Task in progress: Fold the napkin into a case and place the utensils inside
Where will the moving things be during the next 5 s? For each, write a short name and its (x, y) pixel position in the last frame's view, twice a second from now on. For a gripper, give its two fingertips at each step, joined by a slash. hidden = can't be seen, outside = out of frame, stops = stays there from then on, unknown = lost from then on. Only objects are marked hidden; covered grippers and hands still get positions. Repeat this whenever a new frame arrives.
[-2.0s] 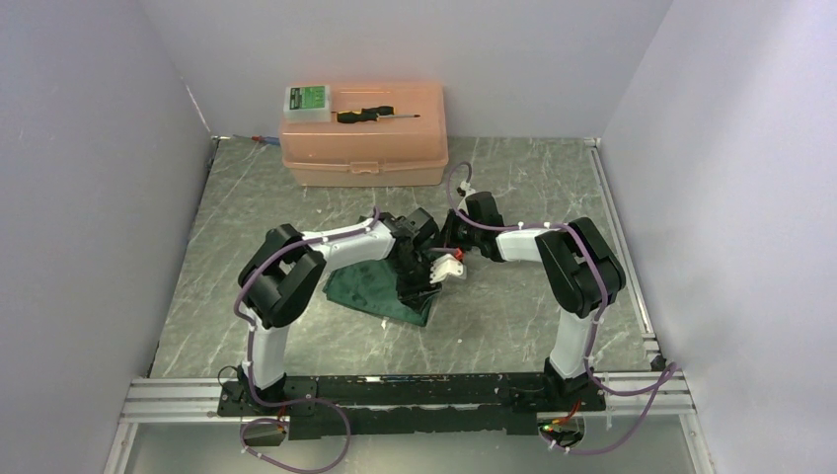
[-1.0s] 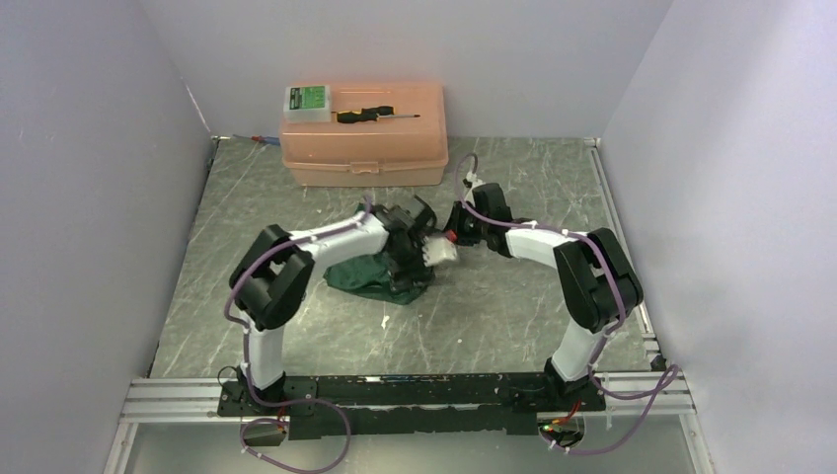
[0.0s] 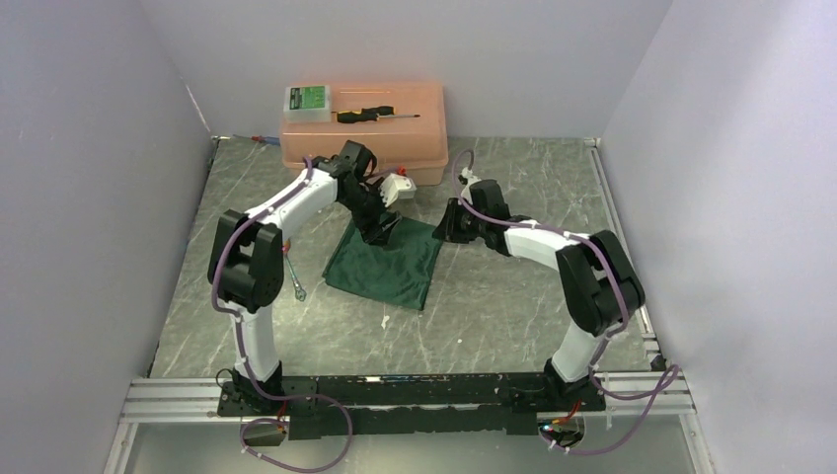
robot's left gripper: (380, 223)/(388, 245) (359, 226)/(368, 250) (326, 208)/(332, 242) (334, 259)/(330, 291) (337, 258)/(331, 289) (333, 244)/(329, 277) (322, 243)/(326, 275) (325, 266)/(327, 293) (330, 273)/(330, 292) (333, 273)/(333, 287) (335, 276)/(334, 280)
robot's right gripper: (433, 235)/(436, 235) (431, 237)/(436, 238) (405, 275)/(430, 248) (423, 316)/(431, 281) (422, 312)/(429, 284) (412, 300)/(425, 271) (414, 307)/(428, 276) (413, 314)/(427, 286) (411, 308)/(423, 284) (406, 309)/(417, 286) (414, 304)/(421, 292)

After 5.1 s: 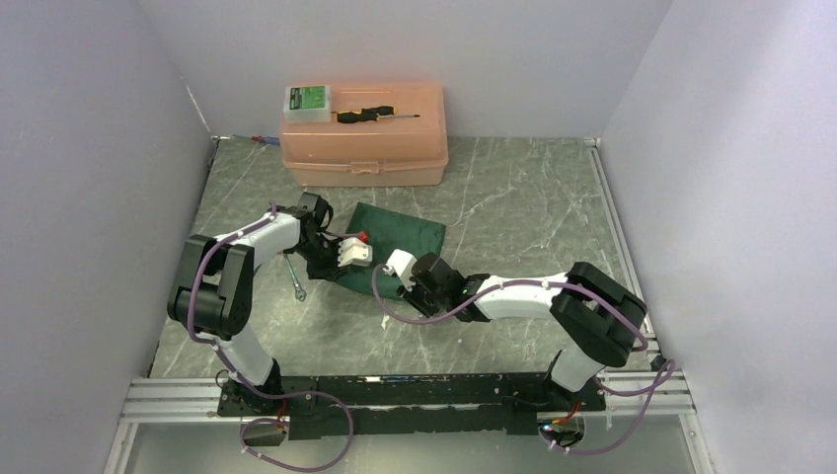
robot's left gripper: (335, 277)/(335, 279) (334, 264)/(333, 270) (364, 239)/(365, 243) (385, 233)/(386, 236) (390, 238)/(391, 242) (391, 239)/(392, 243) (391, 240)/(392, 243) (391, 239)/(392, 242) (392, 239)/(392, 242) (387, 235)/(387, 238) (398, 233)/(399, 240)
robot's right gripper: (415, 302)/(421, 292) (417, 295)/(418, 294) (417, 295)/(418, 294) (418, 296)/(419, 294) (418, 293)/(419, 291) (414, 275)/(415, 274) (420, 269)/(421, 268) (424, 259)/(425, 258) (421, 251)/(422, 251) stops

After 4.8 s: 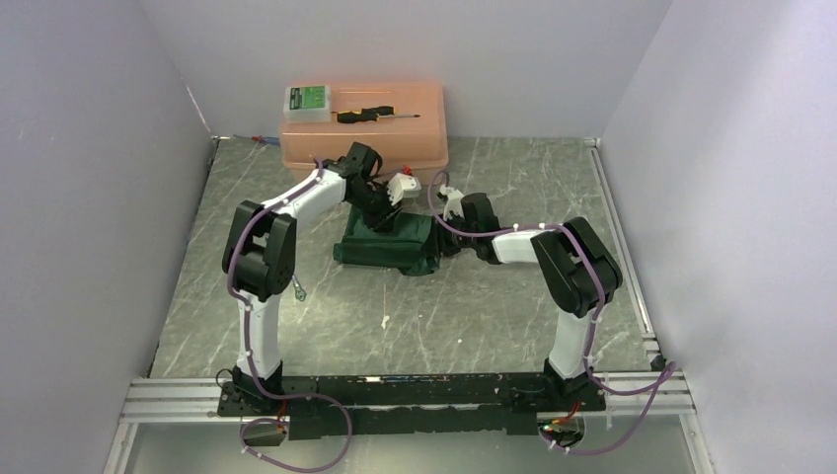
robot's left gripper: (393, 227)/(395, 233) (397, 243)/(399, 249) (397, 242)/(398, 247) (397, 242)/(398, 246) (397, 242)/(398, 246) (395, 231)/(397, 237) (400, 224)/(402, 230) stops

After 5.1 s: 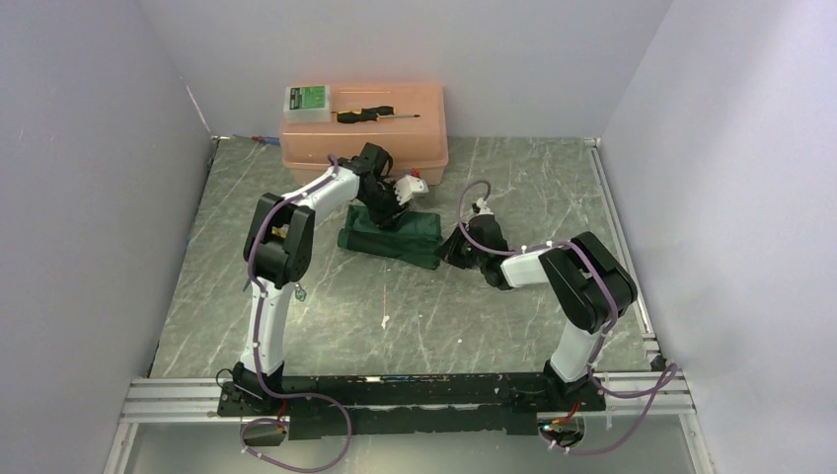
dark green cloth napkin: (392, 234) (392, 234) (391, 234) (391, 233) (391, 233) (391, 233) (393, 234) (395, 234) (400, 240) (407, 254) (411, 268)
robot's left gripper: (393, 221)/(395, 230) (383, 234)/(385, 241) (362, 239)/(364, 243) (363, 238)/(365, 242) (359, 218)/(362, 223) (354, 243)/(357, 247) (348, 237)/(351, 241) (351, 220)/(358, 229) (343, 251)/(349, 259) (359, 242)/(363, 248) (390, 236)/(393, 243)
robot's right gripper: (435, 253)/(436, 253) (433, 252)/(434, 252) (430, 250)/(436, 253) (430, 238)/(436, 239) (416, 220)/(427, 220) (418, 232)/(419, 232) (424, 238)/(425, 238) (429, 214)/(436, 214) (439, 238)/(443, 238) (433, 283)/(436, 282) (430, 300)/(435, 299)

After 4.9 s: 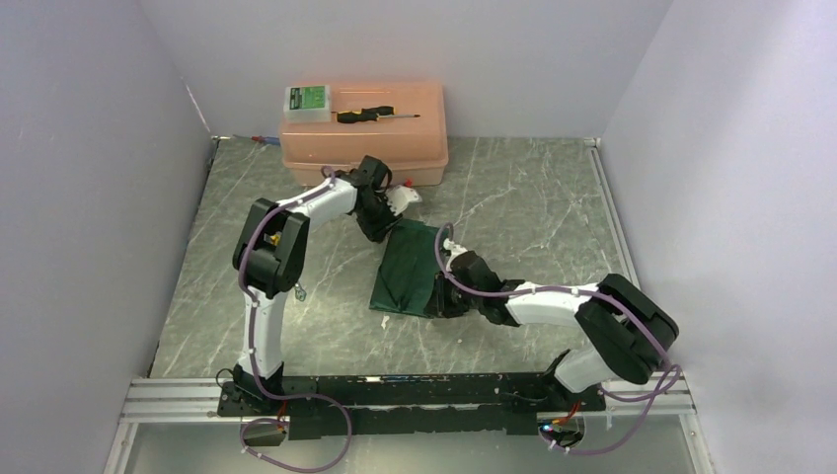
robot's left gripper: (379, 235)/(382, 241) (385, 230)/(390, 239) (393, 280)/(395, 295) (400, 291)/(402, 305) (402, 299)/(403, 307) (400, 310)/(400, 311) (395, 312)/(396, 317) (397, 291)/(400, 305) (391, 306)/(393, 320) (396, 291)/(402, 319) (395, 272)/(404, 287)
robot's right gripper: (425, 309)/(429, 308) (444, 235)/(449, 236) (442, 243)/(444, 244) (443, 243)/(444, 243) (443, 243)/(444, 244) (443, 243)/(444, 244) (445, 244)/(446, 245) (438, 221)/(439, 221) (430, 235)/(430, 235) stops

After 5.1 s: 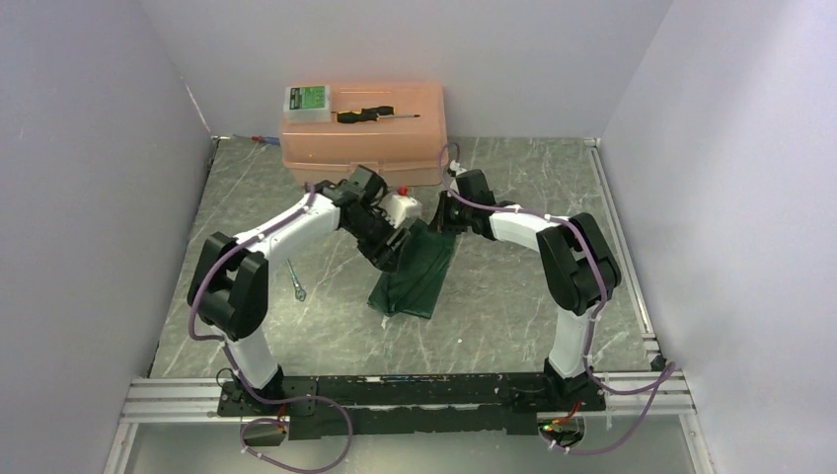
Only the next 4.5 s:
dark green cloth napkin: (413, 270) (413, 270) (413, 271) (417, 273) (421, 276) (418, 289) stops
robot's left gripper: (388, 263)/(398, 274) (385, 293)/(385, 293) (387, 301)/(387, 301) (385, 300)/(385, 300) (374, 275)/(374, 275) (368, 260)/(368, 268) (363, 276)/(363, 287) (369, 309)/(360, 325) (378, 305)/(370, 316) (387, 305)/(379, 313)
robot's right gripper: (430, 228)/(430, 228) (427, 228)/(428, 228) (411, 220)/(411, 220) (402, 226)/(402, 226) (446, 237)/(446, 237) (459, 266)/(459, 266) (430, 257)/(430, 257) (392, 274)/(393, 274) (388, 280)/(388, 280) (391, 286)/(391, 286)

